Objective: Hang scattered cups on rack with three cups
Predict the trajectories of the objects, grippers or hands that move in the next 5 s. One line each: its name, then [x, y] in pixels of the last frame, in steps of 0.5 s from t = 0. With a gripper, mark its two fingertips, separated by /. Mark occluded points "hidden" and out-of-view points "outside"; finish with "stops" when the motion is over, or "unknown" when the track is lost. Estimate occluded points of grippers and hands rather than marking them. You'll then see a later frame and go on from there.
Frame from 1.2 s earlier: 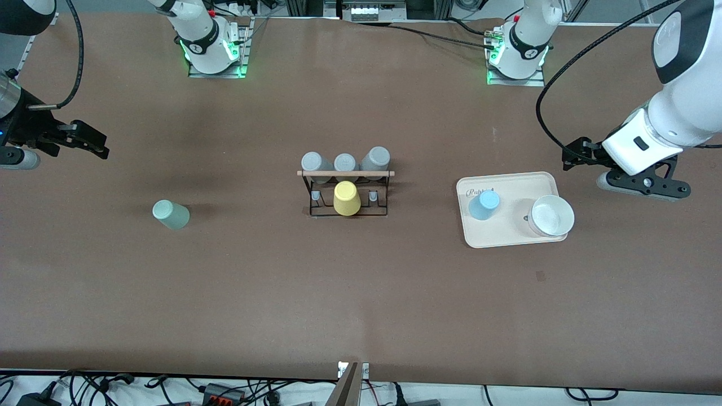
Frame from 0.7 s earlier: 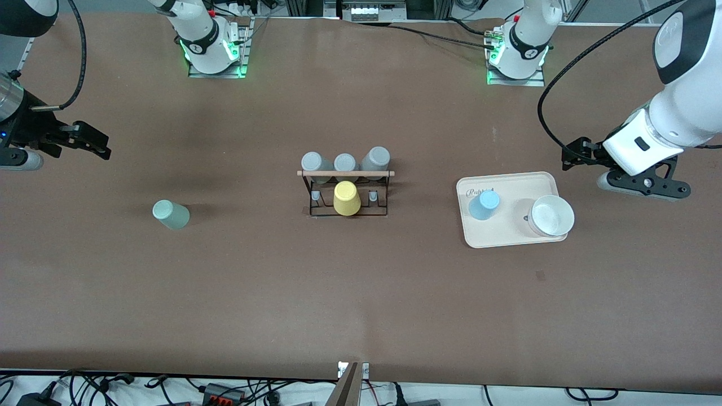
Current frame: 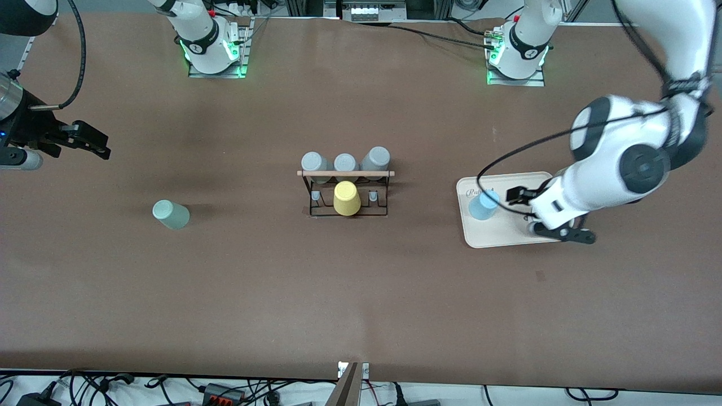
blue cup: [484, 204] hidden hidden [484, 204] [481, 204] [427, 209] [386, 212] hidden hidden hidden [376, 200]
pale green cup: [170, 213] [170, 213] [170, 213] [170, 213] [170, 213] [170, 213] [171, 213] [171, 214] [171, 214] [171, 216] [192, 217]
robot's left gripper: [511, 201]/[546, 207] [479, 203]/[510, 208] [468, 197]/[498, 202] [472, 200]/[500, 203] [475, 200]/[496, 202] [427, 202]/[452, 206] [373, 202]/[397, 202] [365, 199]/[388, 199] [364, 197]/[387, 197] [364, 200]/[395, 200] [450, 231]/[486, 225]
robot's right gripper: [60, 153]/[106, 155] [60, 153]/[106, 155] [60, 153]/[106, 155] [61, 153]/[106, 155] [77, 163]/[119, 165] [97, 184]/[136, 185] [126, 209]/[161, 209] [139, 216]/[171, 214] [149, 214]/[178, 211] [153, 215]/[174, 213] [154, 221]/[177, 218]

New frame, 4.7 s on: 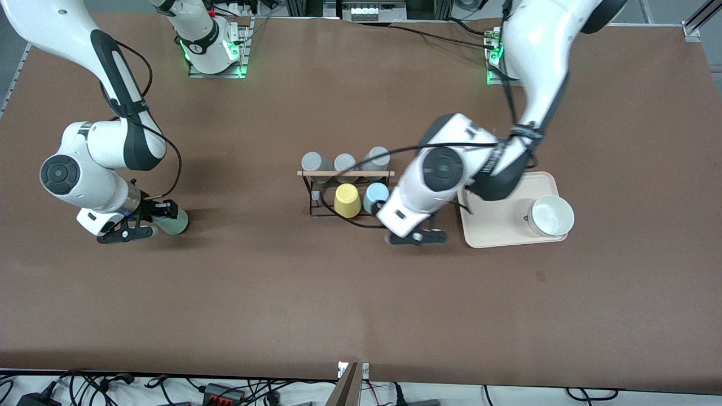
pale green cup: [170, 219] [208, 215] [247, 211] [285, 206] [311, 202] [316, 203] stops
robot's left gripper: [381, 215]/[415, 213] [507, 228]/[545, 220] [549, 204]/[589, 198] [535, 177]/[575, 173] [561, 185]/[604, 180] [562, 180]/[605, 178] stops
robot's right gripper: [151, 218]/[172, 216] [165, 218]/[189, 216] [222, 207]/[246, 208] [270, 194]/[294, 198] [294, 192]/[317, 197] [303, 197]/[324, 201] [296, 202]/[329, 207] [194, 219]/[232, 226] [101, 201]/[143, 207] [68, 157]/[110, 163] [68, 148]/[110, 154]

